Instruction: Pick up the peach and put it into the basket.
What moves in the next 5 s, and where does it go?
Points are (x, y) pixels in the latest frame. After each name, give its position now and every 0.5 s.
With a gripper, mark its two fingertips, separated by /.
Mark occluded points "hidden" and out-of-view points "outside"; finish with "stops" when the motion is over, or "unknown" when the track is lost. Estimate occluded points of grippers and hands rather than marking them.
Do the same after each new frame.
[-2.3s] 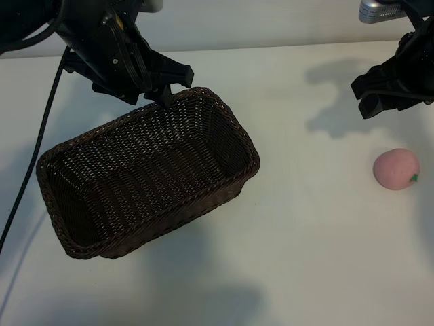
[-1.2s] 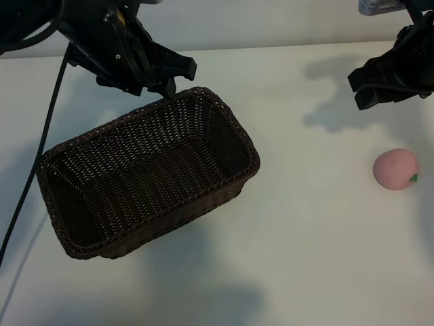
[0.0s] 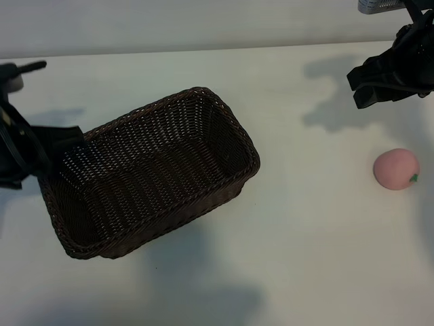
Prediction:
dark brown wicker basket: (147, 173) (149, 173) (151, 172) (154, 171) (169, 166) (192, 165) (196, 143) (205, 121) (226, 107) (244, 112) (245, 116)
robot's left gripper: (17, 179)/(53, 170) (39, 200)/(71, 192) (59, 207)/(89, 199) (68, 214)/(89, 207) (81, 196)/(93, 191) (110, 188)/(119, 184) (110, 169)/(119, 165) (120, 134)/(129, 131) (152, 109)/(161, 107) (171, 119)/(179, 117) (172, 125)/(180, 123)

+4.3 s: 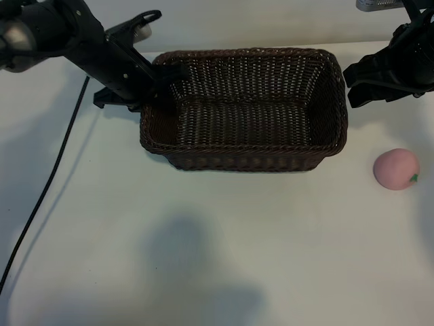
dark brown wicker basket: (244, 110) (245, 115) (245, 119) (245, 124) stops
robot's left gripper: (169, 112)/(177, 110) (172, 125)/(180, 123) (170, 129)/(185, 125) (138, 116)/(168, 110) (116, 83)/(148, 78) (121, 77)/(155, 75) (140, 80)/(173, 75) (149, 78)/(182, 73) (153, 74)/(186, 69) stops
robot's right gripper: (354, 100)/(385, 95) (354, 100)/(384, 95) (354, 100)/(384, 95) (354, 100)/(384, 95) (354, 100)/(384, 95) (357, 100)/(387, 95) (358, 105)/(388, 99) (363, 109)/(393, 103) (402, 107)/outside (410, 123)/outside (396, 145)/(427, 143)

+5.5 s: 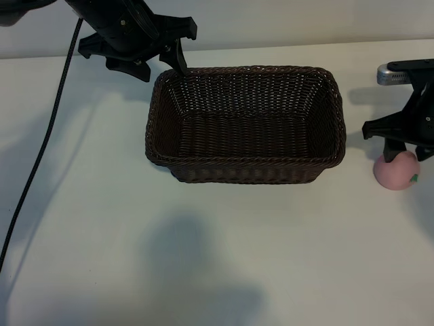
pink peach: (397, 169) (396, 168) (403, 133) (384, 90) (329, 85) (286, 110) (279, 120) (277, 128) (276, 134) stops
robot's right gripper: (390, 159)/(419, 157) (401, 161)/(403, 161) (407, 122)/(410, 121) (406, 73)/(409, 73) (322, 67)/(325, 67) (277, 97)/(279, 97) (264, 104)/(286, 96) (277, 100)/(305, 91) (331, 72)/(360, 67) (338, 70)/(368, 65) (339, 70)/(368, 65)

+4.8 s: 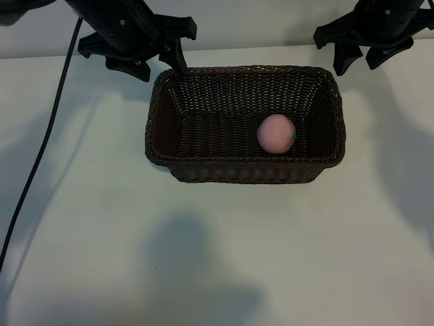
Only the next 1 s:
robot's right gripper: (339, 70)/(368, 65) (339, 70)/(368, 65) (335, 60)/(364, 55)

